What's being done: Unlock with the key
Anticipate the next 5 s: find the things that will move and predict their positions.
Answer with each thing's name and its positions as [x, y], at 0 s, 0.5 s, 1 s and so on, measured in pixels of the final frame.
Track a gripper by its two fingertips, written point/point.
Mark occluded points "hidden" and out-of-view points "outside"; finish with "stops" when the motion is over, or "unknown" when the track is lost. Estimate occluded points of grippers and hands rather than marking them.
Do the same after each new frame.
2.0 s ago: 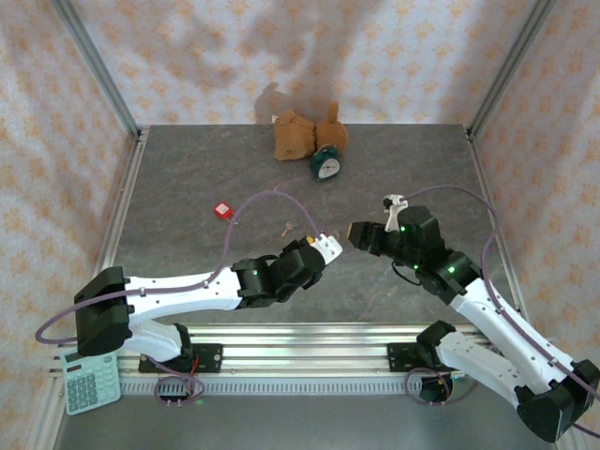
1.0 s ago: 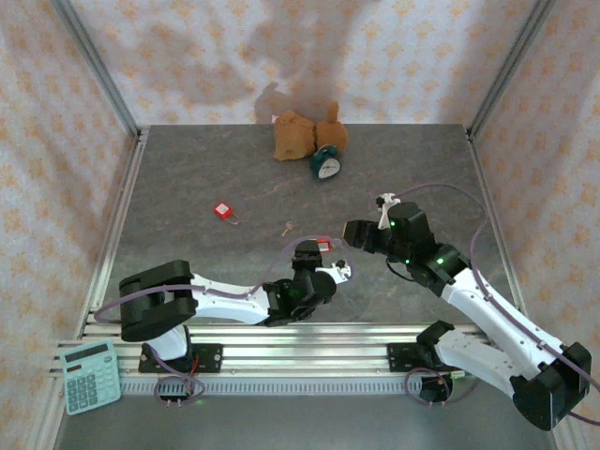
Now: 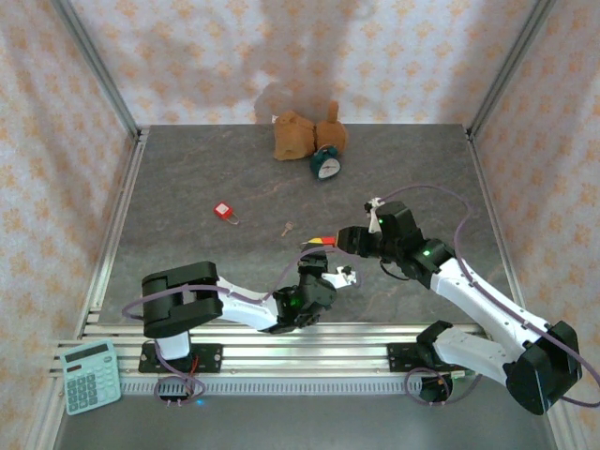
red padlock with long shackle: [322, 242] [322, 244] [322, 244] [322, 245] [322, 246] [323, 245] [326, 244] [331, 244] [336, 244] [341, 241] [344, 242]
robot's left gripper: [318, 241]/[319, 248] [318, 242]/[319, 249] [318, 242]/[319, 249] [319, 245]/[320, 252] [319, 245]/[320, 251] [319, 245]/[320, 251] [325, 244]/[326, 250] [332, 243]/[333, 249] [332, 241]/[334, 250] [309, 233]/[320, 253] [288, 227]/[307, 253]
robot's right gripper: [340, 237]/[357, 238] [340, 240]/[357, 241] [341, 241]/[358, 242] [340, 242]/[357, 243] [340, 242]/[357, 243] [341, 231]/[362, 235] [338, 233]/[351, 248] [338, 237]/[344, 246] [340, 238]/[344, 245] [348, 227]/[353, 233] [349, 233]/[355, 238]

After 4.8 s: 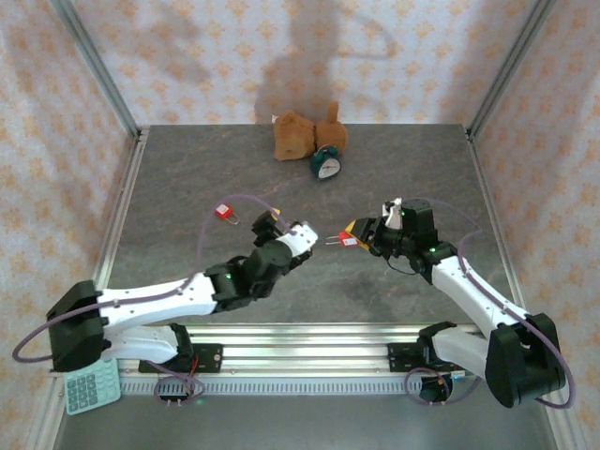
robot's left gripper: [280, 213]/[303, 237] [309, 238]/[319, 258] [326, 249]/[329, 259] [329, 252]/[331, 255] [329, 254]/[329, 254] [321, 253]/[321, 254] [313, 250]/[316, 257] [320, 239]/[326, 257] [336, 245]/[341, 263] [331, 241]/[336, 258] [330, 239]/[336, 257]
robot's right gripper: [349, 230]/[355, 236] [350, 235]/[356, 240] [348, 238]/[354, 242] [347, 241]/[353, 245] [347, 241]/[353, 245] [346, 239]/[352, 243] [345, 236]/[351, 241] [346, 236]/[351, 241] [347, 237]/[353, 241] [347, 239]/[354, 242] [344, 241]/[350, 245]

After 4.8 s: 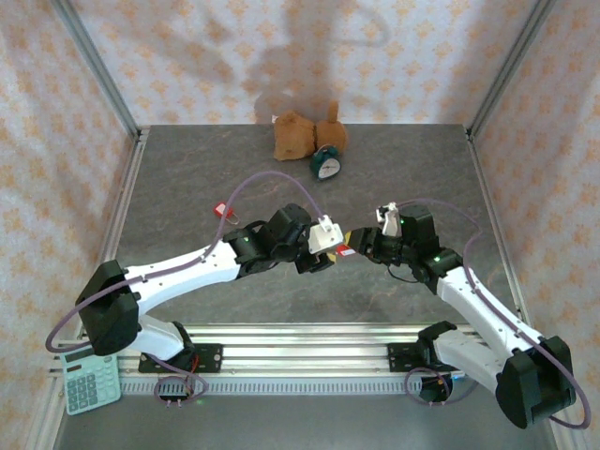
red padlock with long shackle: [341, 250] [341, 251] [340, 251] [341, 244] [337, 238] [342, 245] [347, 247] [351, 247] [352, 249] [349, 253] [340, 258]
robot's left gripper: [326, 237]/[333, 256] [336, 245]/[340, 258] [339, 249]/[341, 254] [336, 243]/[338, 248] [335, 237]/[337, 242] [338, 241]/[339, 245] [344, 244]/[345, 249] [349, 244]/[350, 249] [350, 241]/[353, 261] [322, 240]/[331, 265] [314, 245]/[324, 269]
robot's right gripper: [346, 240]/[352, 244] [344, 241]/[350, 245] [343, 241]/[349, 244] [348, 234]/[361, 245] [360, 231]/[370, 249] [359, 232]/[366, 251] [357, 236]/[360, 251] [357, 240]/[358, 250] [360, 242]/[360, 248] [359, 246]/[360, 251] [349, 255]/[351, 259]

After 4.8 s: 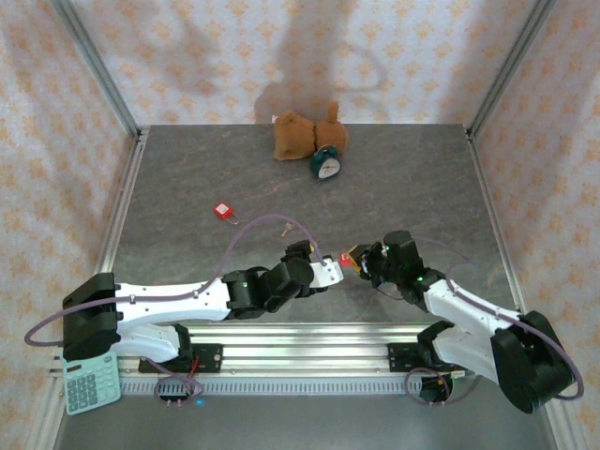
red padlock with long shackle: [341, 261] [339, 255] [343, 243] [353, 232] [360, 226] stops
robot's left gripper: [315, 246]/[325, 270] [310, 243]/[320, 267] [302, 240]/[314, 263] [302, 239]/[314, 262] [301, 237]/[313, 260] [301, 238]/[313, 261] [262, 212]/[292, 234] [207, 194]/[244, 192] [201, 192]/[233, 184] [206, 215]/[231, 202] [215, 221]/[233, 210]
robot's right gripper: [350, 254]/[352, 259] [343, 249]/[346, 253] [349, 234]/[352, 238] [363, 223]/[365, 227] [370, 215]/[373, 219] [378, 215]/[387, 227] [391, 216]/[404, 230] [381, 227]/[397, 239] [361, 227]/[378, 236] [367, 237]/[385, 246] [370, 245]/[388, 254]

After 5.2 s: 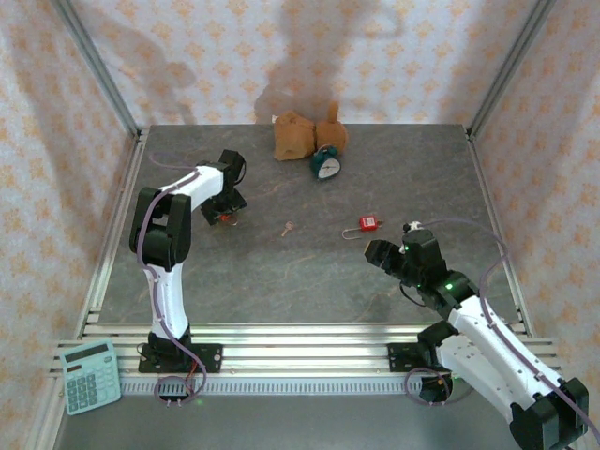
red padlock with short shackle: [225, 213] [226, 214] hidden hidden hidden [250, 254] stops
robot's left gripper: [214, 220]/[233, 210] [220, 216]/[231, 210] [228, 235]/[238, 232] [249, 258]/[268, 258] [233, 268]/[258, 268] [211, 264]/[235, 260] [219, 239]/[243, 235] [179, 190]/[211, 171] [197, 202]/[220, 184] stops
robot's right gripper: [370, 248]/[388, 256] [372, 249]/[389, 257] [368, 251]/[385, 258] [362, 248]/[379, 255] [355, 244]/[372, 251] [329, 241]/[347, 244] [314, 234]/[331, 234] [297, 226]/[303, 223] [281, 229]/[288, 224] [286, 227]/[290, 224] [289, 224]/[289, 224]

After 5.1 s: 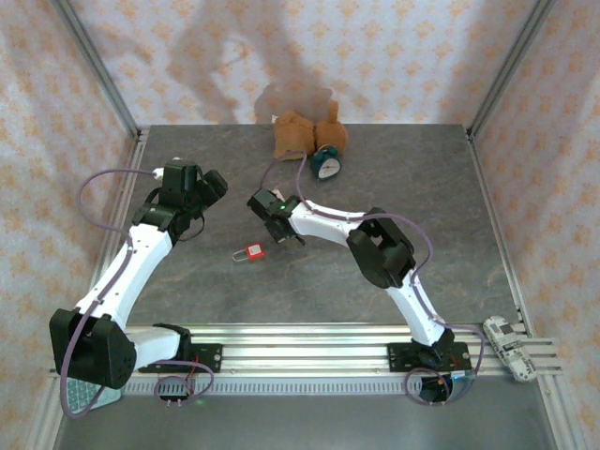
robot's left gripper: [194, 199]/[216, 182] [194, 198]/[217, 181] [196, 197]/[218, 180] [197, 197]/[219, 181] [198, 198]/[219, 181] [203, 196]/[224, 181] [215, 194]/[238, 182] [249, 198]/[272, 201] [299, 238]/[314, 262] [313, 231]/[324, 248] [318, 230]/[327, 241]
robot's right gripper: [289, 224]/[289, 224] [292, 220]/[293, 219] [290, 225]/[297, 222] [294, 223]/[294, 222] [298, 223]/[298, 223] [299, 220]/[299, 220] [303, 212]/[303, 212] [314, 205]/[314, 205] [327, 206]/[327, 206] [331, 219]/[331, 219] [330, 223]/[330, 223]

